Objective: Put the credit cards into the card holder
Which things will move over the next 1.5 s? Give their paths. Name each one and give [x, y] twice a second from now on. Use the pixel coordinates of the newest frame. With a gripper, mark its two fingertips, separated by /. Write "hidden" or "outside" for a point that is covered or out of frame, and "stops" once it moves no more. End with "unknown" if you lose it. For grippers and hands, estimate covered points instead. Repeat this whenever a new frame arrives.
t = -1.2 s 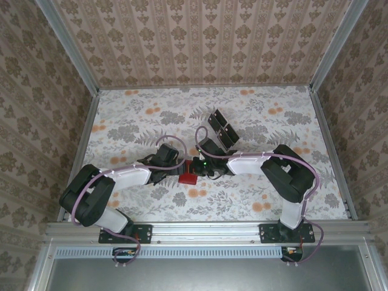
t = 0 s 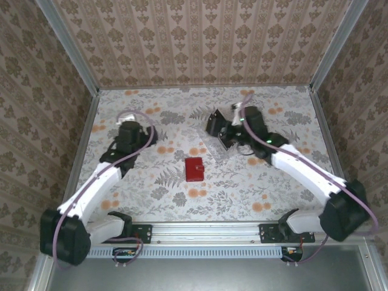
robot's left gripper: [129, 136]/[151, 130] [105, 144]/[128, 141] [115, 141]/[136, 140] [116, 138]/[137, 137]
robot's right gripper: [207, 126]/[225, 129] [273, 134]/[294, 142] [269, 137]/[290, 141] [261, 135]/[282, 137]

